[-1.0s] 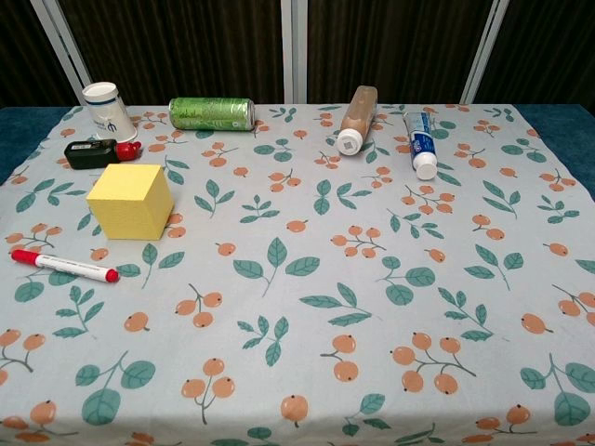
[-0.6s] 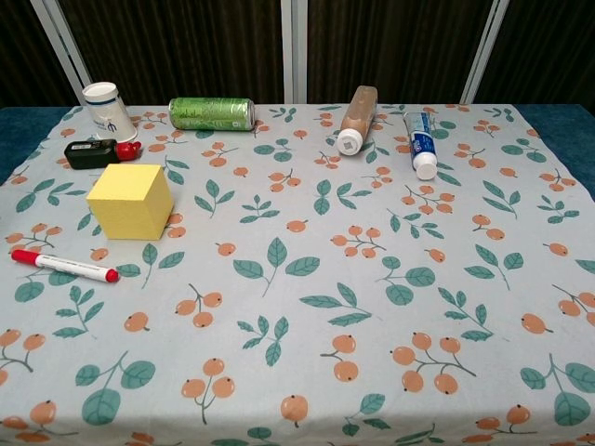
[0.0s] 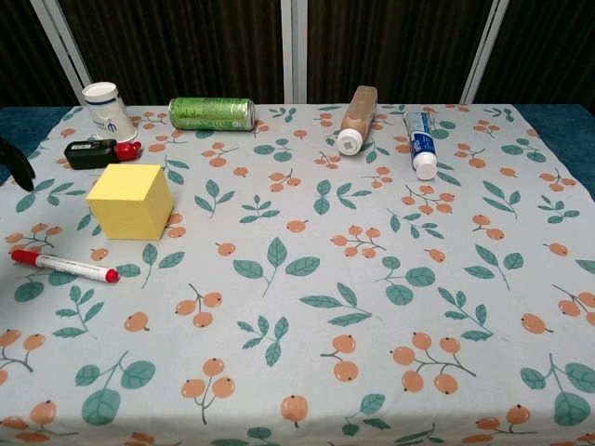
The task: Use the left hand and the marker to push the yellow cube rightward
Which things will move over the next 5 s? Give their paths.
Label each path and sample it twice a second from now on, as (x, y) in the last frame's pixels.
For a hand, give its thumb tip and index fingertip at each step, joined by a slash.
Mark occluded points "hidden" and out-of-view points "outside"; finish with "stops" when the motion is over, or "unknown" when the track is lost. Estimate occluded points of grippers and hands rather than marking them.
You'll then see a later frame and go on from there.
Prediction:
white marker with red ends: (65, 266) (65, 266) (65, 266) (65, 266) (67, 266) (65, 268) (42, 241) (23, 225) (34, 216) (95, 205) (142, 198)
yellow cube: (131, 202) (131, 202) (131, 202) (131, 202) (131, 202) (131, 202) (131, 202) (131, 202) (131, 202) (162, 199) (212, 190)
left robot hand: (0, 243)/(30, 189) (35, 288)/(73, 247) (51, 279)/(81, 246) (50, 272)/(76, 246) (59, 273)/(73, 260) (59, 275)/(67, 264) (39, 251)/(45, 234) (22, 235)/(28, 219) (32, 224)/(40, 209) (88, 214)/(95, 199) (138, 205)/(144, 191)

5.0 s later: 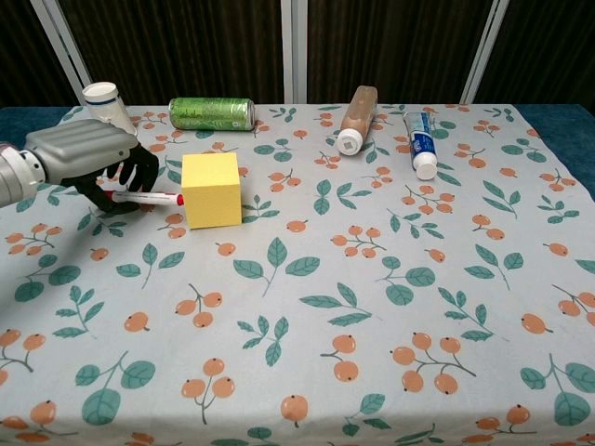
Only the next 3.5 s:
white marker with red ends: (142, 198) (129, 195) (154, 191) (203, 187) (246, 179) (236, 172) (172, 186) (143, 216)
yellow cube: (212, 190) (216, 188) (234, 187) (276, 183) (322, 179) (339, 178) (334, 181) (334, 181)
left robot hand: (138, 205)/(144, 191) (127, 203)/(133, 189) (154, 199)/(160, 185) (203, 195)/(209, 180) (245, 189)/(252, 174) (236, 181)/(242, 166) (170, 193)/(181, 176) (138, 218)/(158, 198)

